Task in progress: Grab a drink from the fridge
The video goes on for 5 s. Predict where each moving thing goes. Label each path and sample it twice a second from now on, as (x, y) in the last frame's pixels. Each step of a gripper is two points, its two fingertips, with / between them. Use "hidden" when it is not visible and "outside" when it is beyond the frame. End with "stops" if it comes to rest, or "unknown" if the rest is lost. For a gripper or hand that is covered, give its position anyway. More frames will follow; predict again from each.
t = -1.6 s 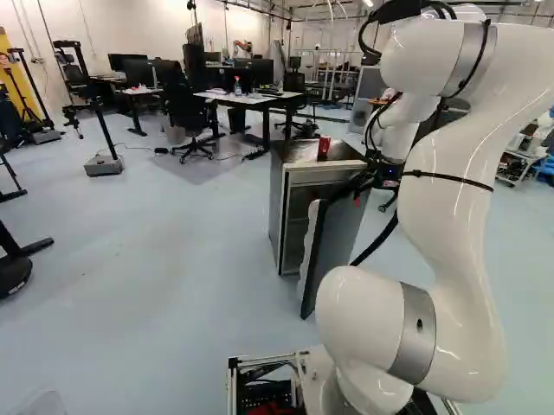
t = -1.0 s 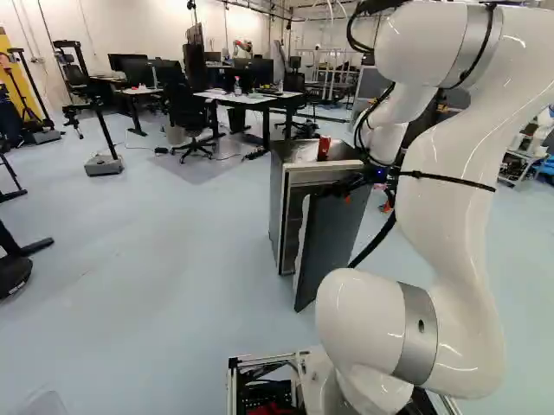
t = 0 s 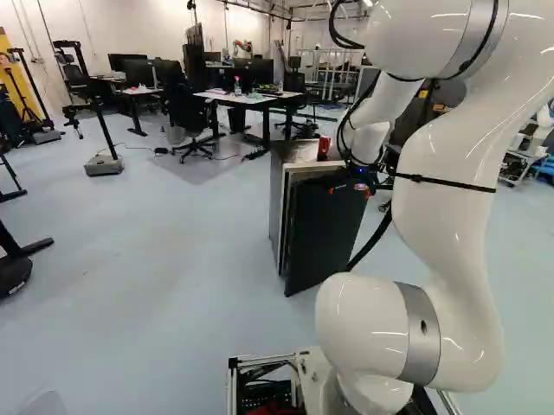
robot's right gripper: (331, 193)/(364, 197) (324, 189)/(356, 192) (317, 187)/(349, 190) (313, 184)/(343, 186) (310, 182)/(340, 184) (310, 180)/(340, 182) (309, 182)/(340, 183) (309, 172)/(340, 174) (309, 154)/(339, 156) (308, 140)/(338, 141) (308, 138)/(337, 139)

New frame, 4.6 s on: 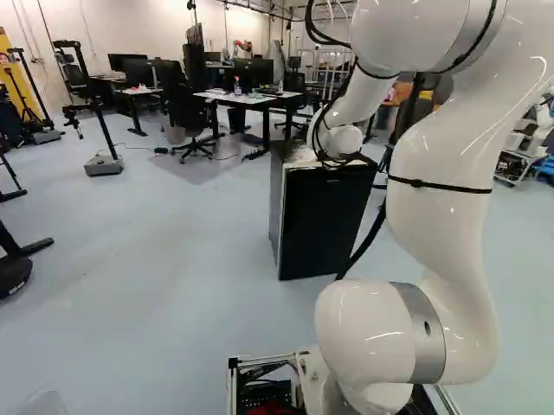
robot's right gripper: (308, 138)/(338, 139) (308, 139)/(336, 140) (309, 143)/(335, 145) (310, 142)/(336, 143) (317, 142)/(327, 143) (318, 137)/(328, 137) (319, 131)/(329, 132) (318, 131)/(328, 132) (316, 132)/(326, 133) (311, 135)/(322, 135) (306, 142)/(318, 142)

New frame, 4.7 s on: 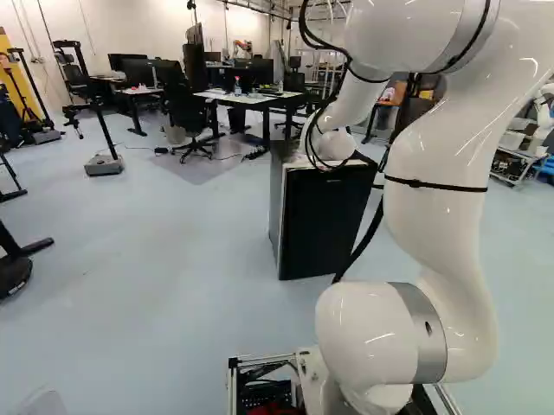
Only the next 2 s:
robot's right gripper: (309, 137)/(321, 137) (304, 146)/(316, 146) (300, 160)/(313, 160) (297, 174)/(311, 173) (297, 183)/(311, 183)

